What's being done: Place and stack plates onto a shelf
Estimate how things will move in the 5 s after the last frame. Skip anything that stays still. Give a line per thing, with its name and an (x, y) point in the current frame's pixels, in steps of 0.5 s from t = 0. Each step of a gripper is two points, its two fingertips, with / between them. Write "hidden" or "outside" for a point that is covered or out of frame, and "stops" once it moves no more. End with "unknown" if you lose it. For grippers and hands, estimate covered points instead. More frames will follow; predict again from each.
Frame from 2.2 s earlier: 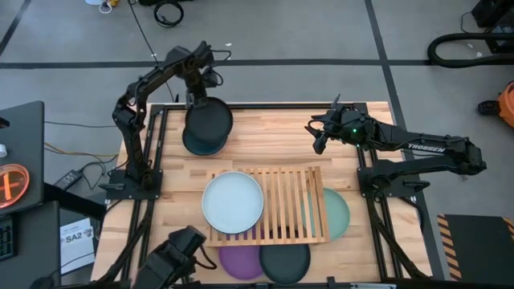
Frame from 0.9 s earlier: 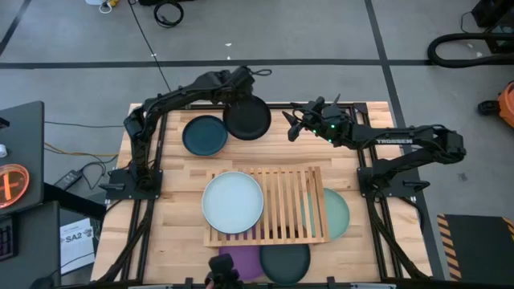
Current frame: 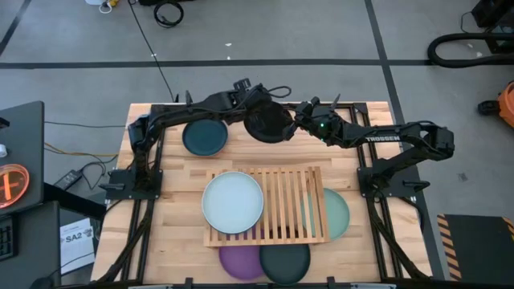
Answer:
black plate: (268, 122) (270, 125) (270, 126) (271, 124) (271, 122) (278, 113) (286, 103) (295, 117) (305, 158) (306, 191) (302, 193)
robot's left gripper: (258, 101)/(258, 102) (259, 103)/(259, 103) (259, 103)/(260, 104) (260, 101)/(261, 103) (260, 99)/(262, 106) (246, 96)/(249, 103) (218, 109)/(219, 116) (210, 122)/(212, 128) stops
robot's right gripper: (280, 112)/(288, 104) (282, 110)/(287, 106) (284, 108)/(285, 108) (284, 108)/(285, 108) (286, 106)/(286, 105) (295, 95)/(296, 94) (303, 86)/(304, 85) (306, 98)/(306, 98) (303, 144)/(303, 144) (301, 167)/(301, 166) (299, 168)/(299, 168)

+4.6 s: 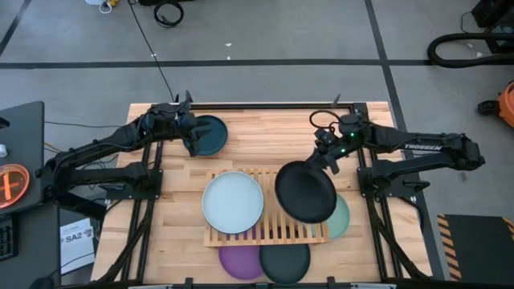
robot's right gripper: (301, 168)/(301, 167) (298, 169)/(298, 168) (296, 171)/(296, 171) (296, 172)/(296, 170) (296, 173)/(296, 169) (296, 173)/(296, 167) (294, 167)/(293, 160) (310, 160)/(309, 152) (332, 162)/(334, 156) (331, 173)/(334, 166) (338, 179)/(344, 172)

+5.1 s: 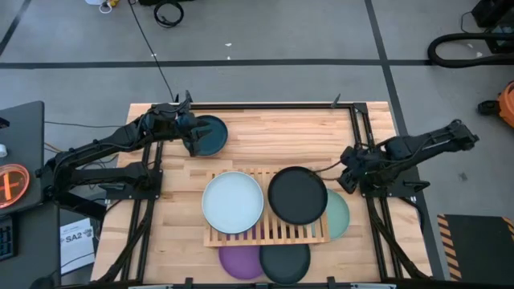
mint green plate: (324, 214) (324, 214) (324, 214) (324, 214) (324, 214) (324, 214) (324, 214) (324, 214) (325, 216) (332, 217) (340, 219)
robot's right gripper: (338, 181)/(343, 173) (338, 186)/(344, 177) (338, 193)/(342, 184) (337, 194)/(341, 185) (335, 195)/(339, 186) (336, 195)/(337, 185) (334, 198)/(335, 188) (335, 200)/(336, 191) (336, 199)/(336, 195) (336, 199)/(336, 198) (341, 194)/(341, 193)

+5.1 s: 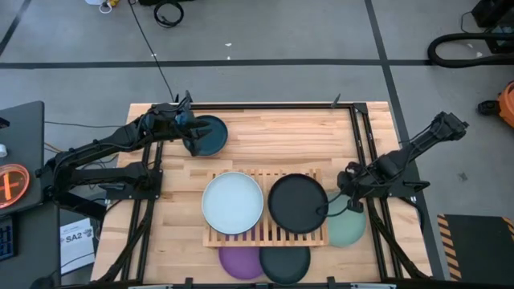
mint green plate: (341, 219) (351, 206) (353, 193) (347, 180) (326, 183) (304, 197) (273, 189) (249, 183) (242, 195) (239, 197) (237, 197)
robot's right gripper: (342, 193)/(342, 192) (357, 177)/(358, 176) (361, 170)/(361, 170) (355, 153)/(355, 152) (335, 154)/(335, 154) (312, 165)/(312, 165) (280, 156)/(280, 155) (258, 154)/(258, 153) (246, 165)/(246, 165) stops

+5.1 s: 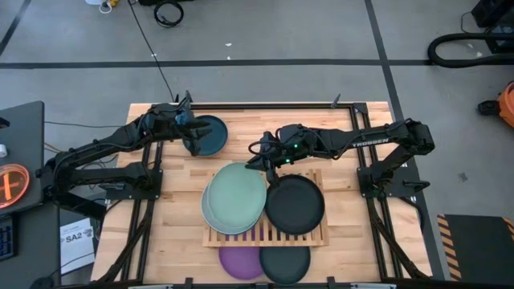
robot's left gripper: (210, 124)/(213, 129) (210, 124)/(213, 129) (210, 124)/(213, 129) (211, 123)/(213, 128) (209, 127)/(211, 132) (204, 138)/(206, 144) (207, 146)/(208, 152) (208, 150)/(209, 156) (211, 152)/(212, 157) stops
robot's right gripper: (246, 167)/(246, 165) (247, 172)/(246, 165) (251, 164)/(251, 156) (283, 142)/(283, 134) (298, 137)/(300, 129) (294, 139)/(296, 132) stops

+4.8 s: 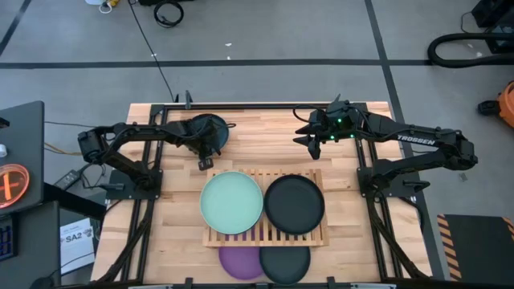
dark teal plate: (206, 134) (206, 134) (211, 128) (222, 112) (234, 100) (230, 88) (232, 87) (233, 86) (234, 81) stops
robot's left gripper: (212, 153)/(212, 154) (211, 152)/(211, 152) (216, 144)/(216, 144) (224, 130)/(224, 130) (238, 122)/(238, 122) (239, 114)/(239, 114) (241, 114)/(241, 114) (241, 113)/(241, 114) stops
robot's right gripper: (293, 140)/(295, 133) (293, 140)/(295, 133) (293, 139)/(295, 132) (295, 129)/(299, 122) (293, 109)/(299, 103) (279, 95)/(284, 89) (258, 93)/(263, 89) (256, 84)/(262, 80) (256, 86)/(263, 84) stops

